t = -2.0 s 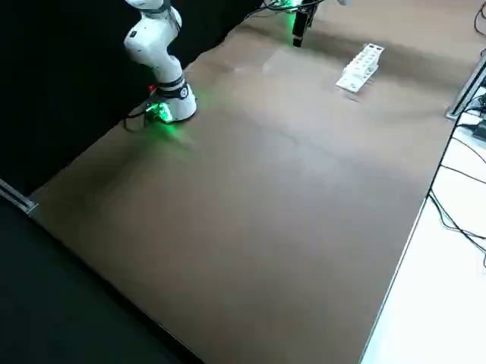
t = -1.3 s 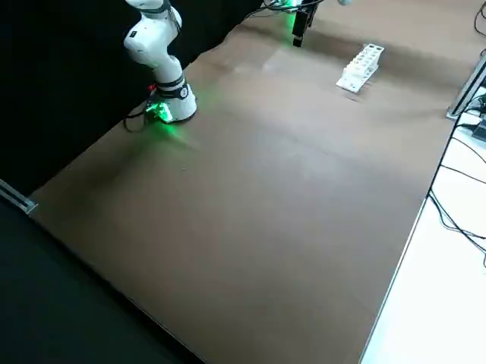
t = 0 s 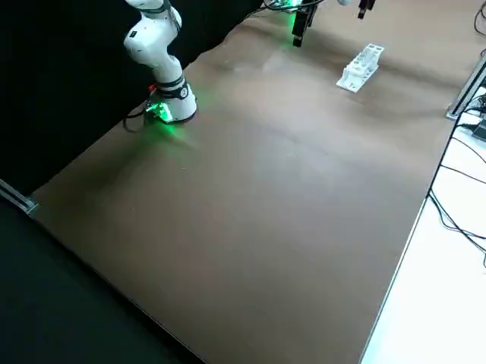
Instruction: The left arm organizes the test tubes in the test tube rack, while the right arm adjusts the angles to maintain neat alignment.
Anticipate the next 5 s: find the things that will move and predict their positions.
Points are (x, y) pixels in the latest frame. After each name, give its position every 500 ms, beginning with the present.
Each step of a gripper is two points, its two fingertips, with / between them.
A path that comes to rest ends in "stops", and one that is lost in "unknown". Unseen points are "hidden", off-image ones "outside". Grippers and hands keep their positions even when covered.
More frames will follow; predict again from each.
left gripper: (297, 45)/(309, 27) (297, 45)/(309, 27) (297, 45)/(309, 27) (292, 47)/(305, 28) (286, 50)/(301, 30) (281, 52)/(297, 32) stops
right gripper: (360, 18)/(370, 10) (360, 37)/(368, 28) (360, 45)/(368, 36) (359, 47)/(366, 40) (357, 49)/(364, 42) (356, 50)/(362, 45) stops

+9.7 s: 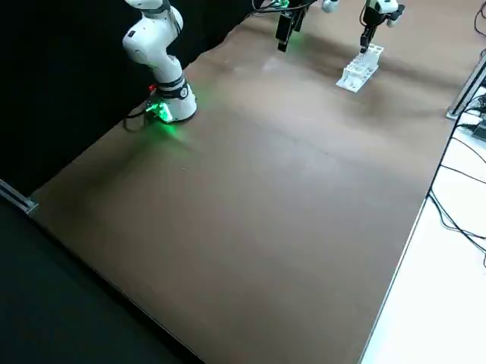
right gripper: (363, 52)/(365, 49) (363, 52)/(365, 49) (363, 52)/(365, 49) (364, 52)/(366, 49) (365, 52)/(367, 49) (365, 52)/(368, 49) (365, 52)/(368, 49) (367, 49)/(369, 47) (368, 47)/(370, 45) (371, 42)/(373, 40) (375, 35)/(377, 33)

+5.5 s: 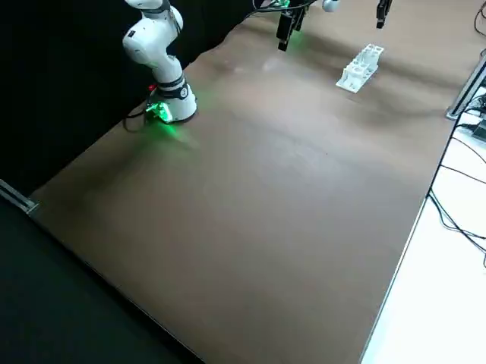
left gripper: (282, 50)/(297, 30) (283, 50)/(297, 30) (283, 49)/(298, 29) (284, 48)/(298, 29) (283, 48)/(298, 29) (283, 48)/(297, 29) (283, 48)/(297, 29) (283, 48)/(297, 29) (284, 46)/(298, 27) (288, 42)/(300, 24) (297, 38)/(307, 22)

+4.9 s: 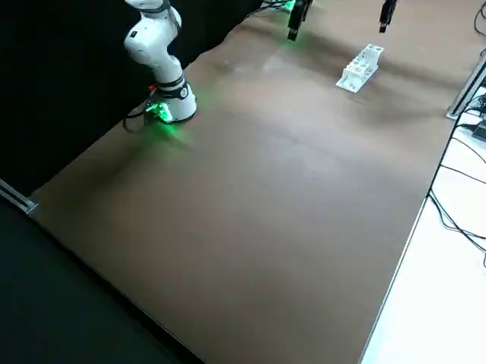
left gripper: (292, 39)/(302, 21) (312, 35)/(319, 22) (331, 30)/(336, 23) (347, 28)/(347, 22) (362, 26)/(358, 20) (367, 31)/(362, 25) (372, 37)/(366, 30) (376, 42)/(370, 34) (375, 43)/(369, 36) stops

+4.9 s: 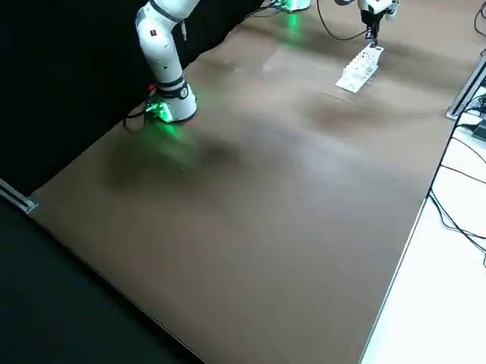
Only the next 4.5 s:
left gripper: (374, 46)/(368, 39) (373, 47)/(367, 39) (372, 44)/(367, 36) (371, 36)/(367, 28) (370, 28)/(367, 20) (365, 27)/(364, 17) (354, 33)/(357, 20) (343, 39)/(350, 23) (326, 44)/(335, 27) (312, 45)/(320, 29)

